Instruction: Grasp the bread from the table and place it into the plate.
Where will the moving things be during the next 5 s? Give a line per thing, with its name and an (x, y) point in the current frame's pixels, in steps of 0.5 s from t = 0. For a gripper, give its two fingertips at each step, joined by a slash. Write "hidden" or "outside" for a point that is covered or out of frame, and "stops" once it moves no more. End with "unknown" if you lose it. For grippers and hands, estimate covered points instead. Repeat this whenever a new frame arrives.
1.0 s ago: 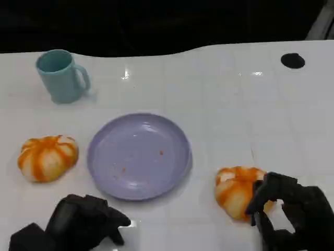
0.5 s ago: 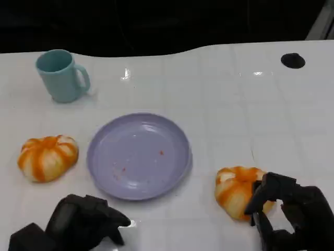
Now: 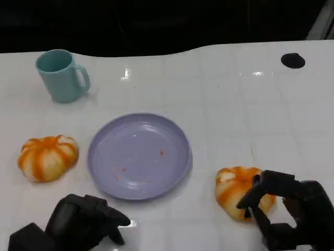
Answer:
orange striped bread roll: (245, 193) (245, 193) (245, 193) (245, 193) (244, 192) (239, 187) (232, 179) (214, 158) (183, 143) (165, 149) (148, 156)
left black gripper: (123, 244)/(130, 223) (125, 243)/(132, 222) (127, 243)/(134, 222) (128, 242)/(135, 221) (129, 242)/(136, 222) (129, 243)/(137, 222) (129, 243)/(138, 222) (128, 242)/(136, 221) (126, 243)/(135, 221) stops
right black gripper: (252, 208)/(237, 207) (254, 222)/(229, 177) (256, 228)/(221, 165) (255, 229)/(219, 169) (253, 224)/(224, 174) (239, 208)/(223, 175) (232, 202)/(219, 168) (215, 184)/(202, 147) (188, 168)/(172, 130) (175, 167)/(157, 126) (161, 166)/(142, 122)

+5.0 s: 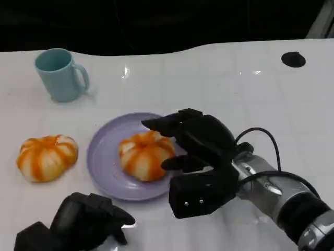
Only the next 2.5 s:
right black gripper: (161, 166)/(142, 122) (165, 164)/(148, 115) (186, 167)/(171, 131) (213, 179)/(199, 160) (236, 195)/(223, 186) (258, 211)/(246, 212)

